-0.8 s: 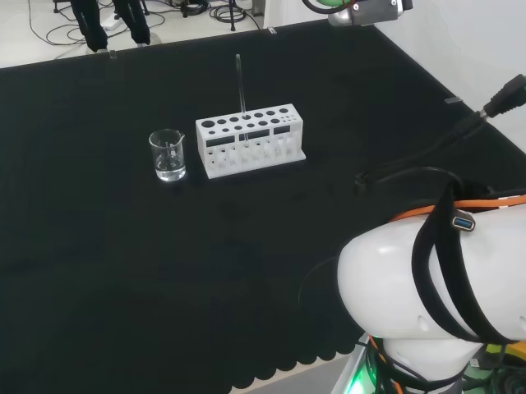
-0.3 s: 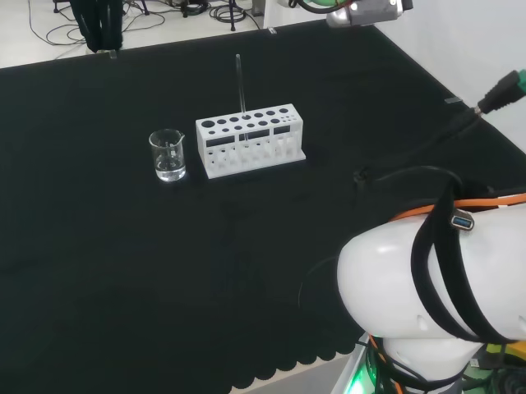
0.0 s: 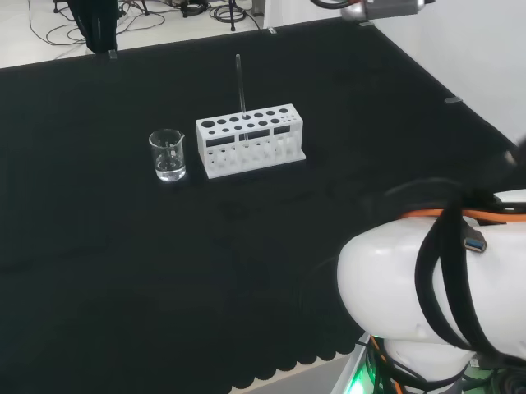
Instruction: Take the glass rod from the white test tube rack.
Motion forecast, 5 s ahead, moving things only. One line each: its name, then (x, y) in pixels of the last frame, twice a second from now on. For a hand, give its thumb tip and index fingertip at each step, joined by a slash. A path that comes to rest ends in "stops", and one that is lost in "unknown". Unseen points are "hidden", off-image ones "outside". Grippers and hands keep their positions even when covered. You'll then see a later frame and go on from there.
robot hand: outside outside outside outside outside outside outside (210, 25)/(198, 21) (212, 35)/(200, 31) (212, 45)/(200, 40) (221, 48)/(208, 44)

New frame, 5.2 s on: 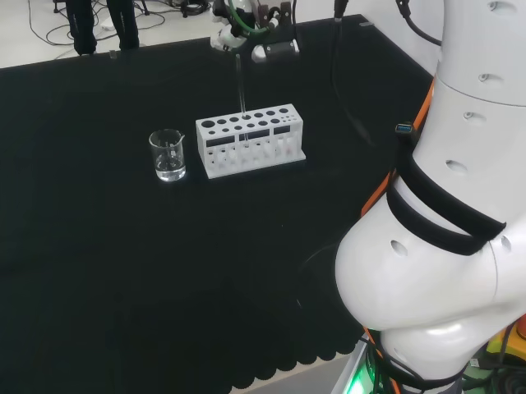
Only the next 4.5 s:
clear glass rod: (242, 102) (242, 102) (242, 102) (242, 102) (242, 102) (242, 102) (242, 102) (241, 99) (241, 84) (240, 70)
robot hand: (227, 48)/(215, 43) (232, 56)/(219, 52) (237, 60)/(224, 57) (240, 64)/(228, 60) (240, 69)/(229, 65) (239, 71)/(227, 67) (240, 71)/(230, 68) (242, 67)/(232, 65) (239, 48)/(230, 46) (237, 30)/(228, 27)

